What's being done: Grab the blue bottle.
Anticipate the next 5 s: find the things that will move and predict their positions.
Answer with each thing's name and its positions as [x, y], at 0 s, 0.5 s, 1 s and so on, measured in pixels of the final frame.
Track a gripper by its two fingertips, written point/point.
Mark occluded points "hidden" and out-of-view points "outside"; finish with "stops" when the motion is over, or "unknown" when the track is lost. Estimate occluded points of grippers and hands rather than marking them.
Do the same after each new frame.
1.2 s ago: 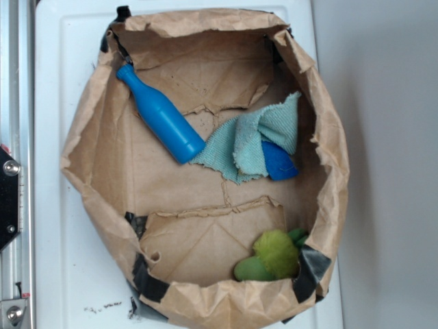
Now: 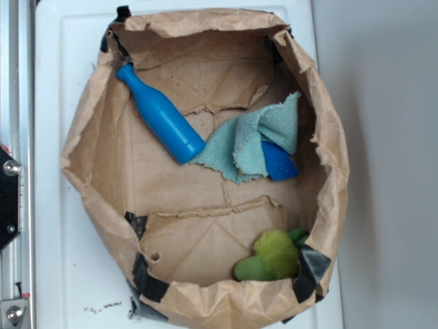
blue plastic bottle: [163, 117] [163, 117] [163, 117] [163, 117] [163, 117] [163, 117] [163, 117] [163, 117] [163, 117] [160, 120] [149, 131]
black robot gripper: outside outside outside outside [92, 147]/[103, 45] [90, 135]/[99, 34] [88, 123]/[96, 24] [120, 125]/[142, 34] [141, 127]/[183, 51] [110, 133]/[163, 70] [72, 154]/[125, 103]

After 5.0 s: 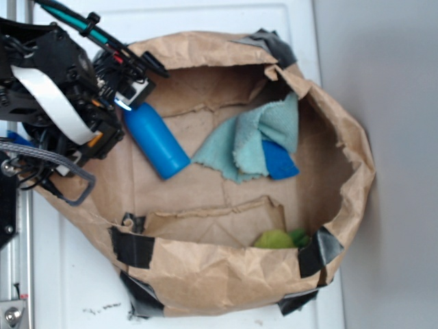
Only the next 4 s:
blue plastic bottle: [149, 131] [153, 129] [153, 129] [153, 129] [153, 129] hidden hidden hidden [202, 72]
black robot gripper: [72, 154]/[125, 103] [108, 146]/[159, 89] [124, 140]/[176, 82] [114, 151]/[166, 100] [126, 165]/[172, 121] [154, 172]/[187, 137] [175, 167]/[196, 135] [210, 132]/[229, 98] [217, 104]/[236, 70]

